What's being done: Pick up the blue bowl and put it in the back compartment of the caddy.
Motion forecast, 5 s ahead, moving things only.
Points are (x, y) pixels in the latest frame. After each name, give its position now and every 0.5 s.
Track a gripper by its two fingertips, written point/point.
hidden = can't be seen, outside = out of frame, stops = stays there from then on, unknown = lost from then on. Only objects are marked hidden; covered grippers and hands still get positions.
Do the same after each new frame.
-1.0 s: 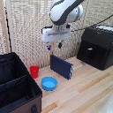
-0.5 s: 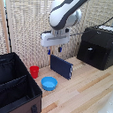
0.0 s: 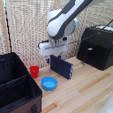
blue bowl: (49, 84) (49, 84) (49, 84) (49, 84) (49, 84) (48, 78) (48, 65) (45, 51) (37, 42) (24, 41) (9, 46)
gripper: (59, 59)/(50, 61) (60, 67)/(50, 70) (60, 75)/(50, 77) (60, 81)/(50, 83) (58, 83)/(54, 84) (56, 78)/(55, 78) (56, 63)/(56, 63) (55, 50)/(55, 50) (46, 40)/(46, 40) (35, 40)/(34, 40) (20, 45)/(20, 45)

